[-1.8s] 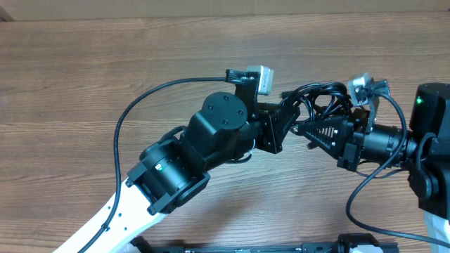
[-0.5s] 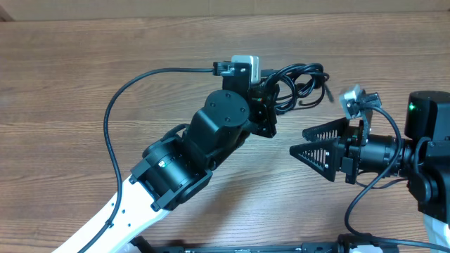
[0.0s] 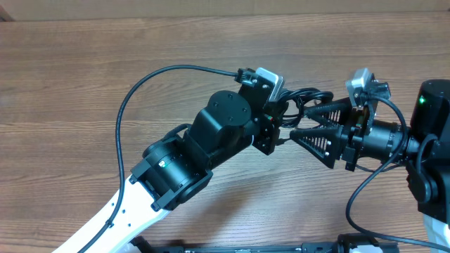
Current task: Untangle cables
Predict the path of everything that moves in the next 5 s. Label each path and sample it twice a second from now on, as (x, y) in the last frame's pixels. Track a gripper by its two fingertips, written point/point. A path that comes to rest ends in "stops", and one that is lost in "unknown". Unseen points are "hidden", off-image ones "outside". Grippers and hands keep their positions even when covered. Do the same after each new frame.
tangled black cable bundle: (301, 108) (305, 111) (309, 114) (308, 117) (306, 118) (309, 116) (309, 109) (308, 110) (308, 114) (302, 114) (297, 110)
robot's left gripper: (285, 105)/(285, 105) (295, 111)/(295, 111) (300, 109)/(300, 109) (292, 110)/(292, 110) (286, 109)/(286, 109) (288, 108)/(288, 108) (295, 104)/(295, 104) (299, 110)/(299, 110) (272, 98)/(310, 116) (291, 107)/(292, 107) (287, 105)/(287, 105)
robot's right gripper: (294, 133)/(305, 112) (301, 123)/(315, 111) (300, 127)/(310, 116) (302, 124)/(302, 124) (296, 133)/(296, 133) (296, 133)/(296, 132) (293, 146)/(295, 128) (294, 128)/(294, 128) (294, 132)/(294, 132) (294, 127)/(294, 127) (293, 144)/(295, 135)

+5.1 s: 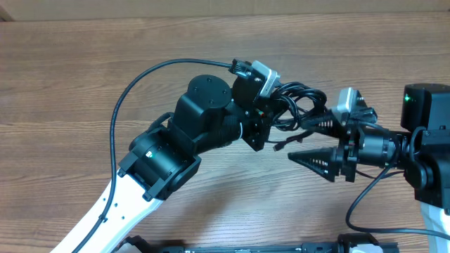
tangled black cable bundle: (296, 108) (299, 119) (300, 124) (300, 122) (295, 115) (296, 117) (296, 122) (297, 124) (298, 123) (294, 125) (286, 128)
robot's left gripper: (285, 104)/(285, 104) (292, 114)/(292, 115) (286, 109)/(298, 122) (290, 120)/(290, 120) (267, 116)/(287, 142) (244, 98)/(274, 116) (251, 97)/(279, 112) (249, 96)/(277, 108) (256, 99)/(282, 108) (253, 105)/(279, 114) (268, 113)/(270, 114)
robot's right gripper: (291, 154)/(297, 126) (293, 136)/(297, 122) (295, 130)/(295, 130) (297, 125)/(297, 125) (297, 116)/(297, 116) (297, 118)/(297, 118) (294, 125)/(294, 125) (293, 131)/(293, 131) (293, 130)/(293, 130) (291, 131)/(292, 131) (291, 134)/(291, 134)

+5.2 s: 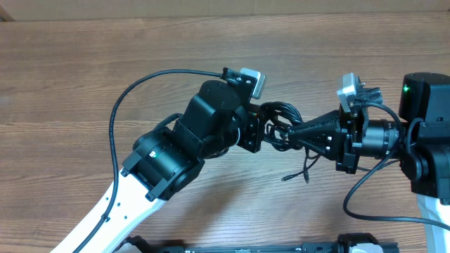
tangled black cable bundle: (283, 129) (263, 111) (258, 105) (274, 115) (289, 125) (292, 135) (290, 146) (299, 126) (290, 119) (282, 112) (282, 110)
robot's left gripper: (267, 112)/(267, 112) (241, 98)/(241, 98) (265, 111)/(265, 111) (288, 115)/(288, 115) (299, 118)/(299, 118) (290, 120)/(290, 120) (298, 134)/(299, 139) (258, 107)/(284, 126) (274, 115)/(277, 117) (266, 112)/(266, 112) (264, 110)/(264, 110)
robot's right gripper: (291, 134)/(291, 134) (291, 143)/(296, 128) (293, 145)/(306, 129) (295, 150)/(308, 132) (301, 147)/(316, 132) (313, 135)/(334, 127) (307, 142)/(307, 142) (315, 125)/(315, 125) (301, 127)/(301, 127) (297, 132)/(326, 115) (297, 126)/(327, 121)

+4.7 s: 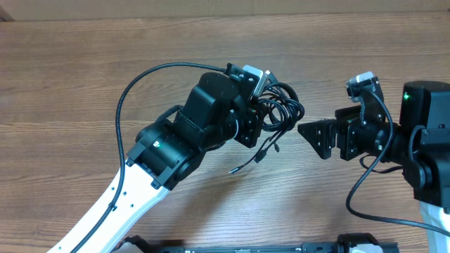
tangled black cable bundle: (278, 110) (285, 110) (291, 110) (298, 114) (288, 112) (271, 95) (284, 108) (295, 117) (281, 104) (283, 107) (286, 109)
robot's left gripper: (265, 109)/(265, 109) (264, 109)/(264, 110) (283, 112)/(283, 112) (292, 121)/(292, 121) (279, 115)/(280, 115) (263, 100)/(264, 100) (286, 120)/(286, 120) (287, 120)/(287, 120) (274, 108)/(274, 108) (277, 111)/(277, 111) (281, 114)/(281, 114)
robot's right gripper: (301, 128)/(333, 114) (298, 131)/(328, 126) (311, 137)/(328, 126) (319, 130)/(319, 130) (303, 156)/(303, 156) (309, 160)/(316, 153) (307, 147)/(325, 133) (312, 146)/(312, 146) (306, 154)/(321, 140) (312, 130)/(330, 125) (310, 128)/(329, 122)

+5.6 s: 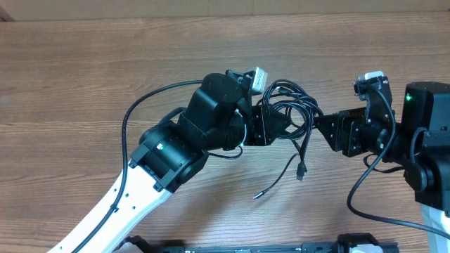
tangled black cable bundle: (290, 112) (302, 125) (315, 129) (306, 130) (298, 127) (285, 116) (273, 111) (286, 116) (301, 127) (304, 129) (303, 123)
robot's left gripper: (288, 121)/(288, 121) (304, 131)/(304, 131) (304, 133)/(305, 133) (286, 134)/(286, 134) (281, 135)/(281, 135) (277, 122)/(278, 122) (256, 115)/(256, 115) (279, 127)/(279, 127) (290, 137)/(290, 137) (291, 138)/(291, 138) (292, 121)/(292, 122)
robot's right gripper: (317, 120)/(337, 115) (326, 102)/(346, 106) (351, 124)/(376, 141) (340, 122)/(372, 146) (328, 122)/(329, 122) (314, 129)/(314, 129) (319, 146)/(319, 146) (327, 141)/(360, 133) (316, 153)/(333, 140) (321, 150)/(321, 150) (308, 173)/(308, 173)

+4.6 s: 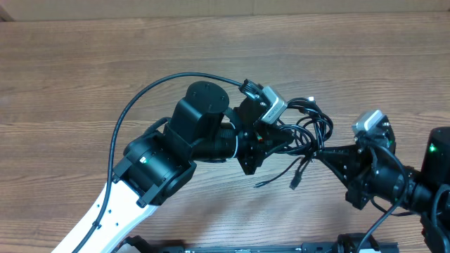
tangled black cable bundle: (304, 129) (302, 121) (302, 122) (301, 122) (300, 119) (293, 112) (285, 111) (278, 111) (271, 114) (285, 115) (297, 128)
robot's left gripper: (290, 136)/(291, 137) (292, 120)/(292, 121) (283, 110)/(283, 110) (291, 125)/(291, 125) (294, 125)/(294, 125) (284, 110)/(284, 110) (266, 106)/(267, 106) (260, 103)/(260, 102) (255, 112)/(255, 112) (272, 109)/(272, 109) (286, 122)/(286, 122)
robot's right gripper: (318, 154)/(318, 154) (308, 180)/(308, 180) (305, 187)/(322, 160) (316, 150)/(330, 139) (317, 145)/(317, 145) (309, 161)/(309, 161) (310, 170)/(310, 170) (326, 140)/(326, 140) (334, 127)/(334, 127) (316, 147)/(337, 138) (317, 145)/(317, 145)

